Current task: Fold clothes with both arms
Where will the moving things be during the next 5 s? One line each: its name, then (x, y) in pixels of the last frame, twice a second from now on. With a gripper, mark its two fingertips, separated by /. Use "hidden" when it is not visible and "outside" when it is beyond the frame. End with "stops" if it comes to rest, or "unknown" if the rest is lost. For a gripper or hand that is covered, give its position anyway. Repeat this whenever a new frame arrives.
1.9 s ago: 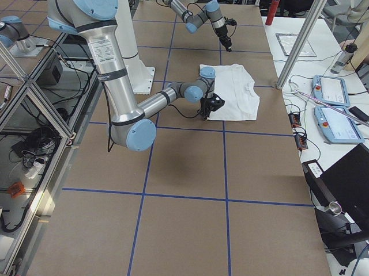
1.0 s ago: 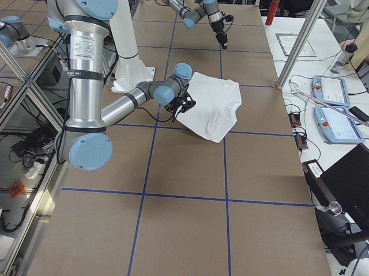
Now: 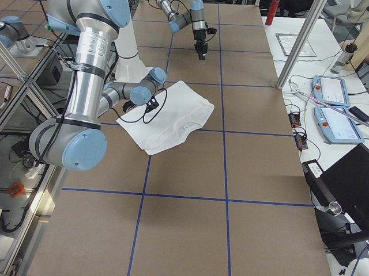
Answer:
white T-shirt: (166, 117) (166, 117) (166, 117) (166, 117) (166, 117) (166, 117) (173, 113) (179, 108) (189, 103) (201, 98) (212, 93)
robot's left gripper: (201, 60)/(204, 61) (182, 68)/(188, 70) (173, 74)/(178, 76) (176, 78)/(181, 81) (177, 80)/(182, 83) (178, 81)/(180, 83) (179, 82)/(180, 82) (190, 77)/(190, 77) (217, 68)/(217, 68) (243, 70)/(243, 70) (243, 67)/(244, 68)
robot's right gripper: (133, 107)/(126, 111) (185, 102)/(175, 110) (203, 98)/(193, 108) (204, 98)/(195, 108) (204, 99)/(195, 108) (204, 100)/(195, 109) (205, 101)/(196, 111) (205, 101)/(196, 111) (205, 100)/(196, 110) (205, 99)/(196, 109) (205, 95)/(196, 105)

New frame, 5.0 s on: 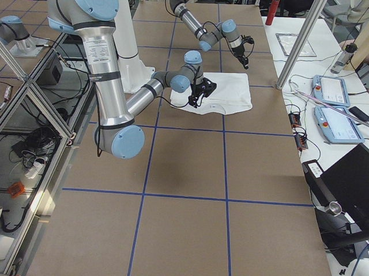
robot's left gripper: (244, 67)/(245, 68) (221, 51)/(223, 51) (216, 46)/(218, 47) stops
robot's right gripper: (205, 96)/(196, 106) (192, 90)/(186, 100) (180, 88)/(182, 96) (176, 90)/(181, 97) (176, 93)/(182, 98) (175, 96)/(181, 101) (176, 103)/(183, 109) (173, 108)/(179, 114) (177, 96)/(181, 102) (185, 95)/(189, 102) (194, 103)/(199, 110)

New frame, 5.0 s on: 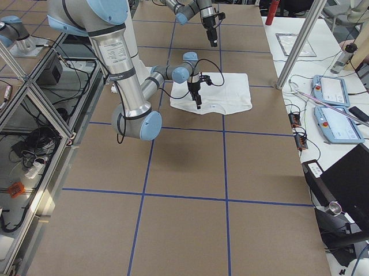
robot's left gripper: (213, 47)/(216, 48) (213, 47)/(216, 47) (213, 46)/(216, 46) (212, 46)/(215, 46) (211, 45)/(215, 45) (212, 43)/(215, 43) (212, 42)/(215, 42) stops
robot's right gripper: (194, 102)/(198, 109) (193, 103)/(196, 111) (191, 94)/(187, 103) (189, 89)/(180, 98) (185, 94)/(175, 102) (181, 97)/(170, 104) (179, 100)/(170, 106) (178, 101)/(170, 106) (176, 101)/(171, 105) (173, 102)/(173, 102) (173, 101)/(171, 102)

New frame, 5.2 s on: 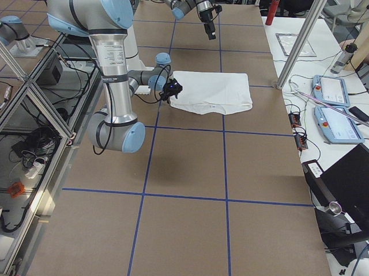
white T-shirt: (212, 93) (212, 93) (212, 93) (211, 93) (209, 93) (206, 93) (202, 94) stops
robot's left gripper: (211, 40)/(214, 40) (211, 40)/(214, 40) (211, 40)/(214, 39) (211, 40)/(214, 39) (209, 40)/(212, 39) (191, 47)/(194, 47) (172, 58)/(176, 61) (166, 66)/(169, 70) (165, 68)/(168, 72) (166, 70)/(169, 74) (166, 72)/(168, 75)
robot's right gripper: (176, 100)/(169, 103) (178, 100)/(167, 106) (177, 104)/(169, 108) (174, 105)/(173, 106) (173, 102)/(173, 102) (167, 100)/(166, 100) (161, 99)/(161, 99) stops

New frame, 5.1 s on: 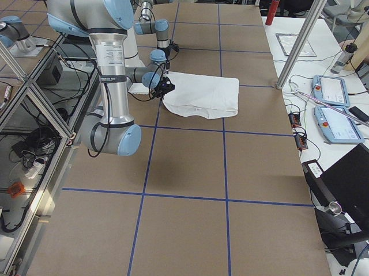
white T-shirt: (201, 95) (201, 95) (200, 94) (199, 93) (204, 93) (209, 93) (215, 94) stops
robot's left gripper: (166, 72)/(168, 75) (166, 74)/(166, 74) (164, 67)/(164, 67) (168, 58)/(168, 58) (192, 54)/(192, 54) (210, 63)/(210, 63) (220, 69)/(221, 69) (231, 63)/(233, 64) (227, 55)/(229, 57) (220, 34)/(219, 36) (214, 8)/(210, 12)
robot's right gripper: (162, 100)/(161, 100) (162, 100)/(161, 100) (162, 97)/(162, 97) (168, 89)/(168, 89) (192, 85)/(191, 85) (212, 90)/(211, 90) (226, 97)/(226, 97) (240, 103)/(235, 107) (244, 107)/(237, 116) (231, 129)/(228, 143) (218, 160)/(219, 178)

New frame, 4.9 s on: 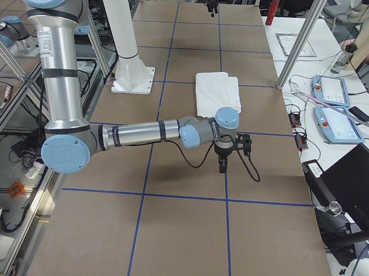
robot's left gripper: (215, 10)/(211, 14) outside/(204, 2) outside outside stops
robot's right gripper: (219, 158)/(220, 176) (211, 169)/(214, 188) (209, 170)/(211, 189) (206, 174)/(208, 192) (206, 173)/(208, 192) (207, 170)/(209, 188) (210, 166)/(212, 184) (210, 161)/(212, 179) stops

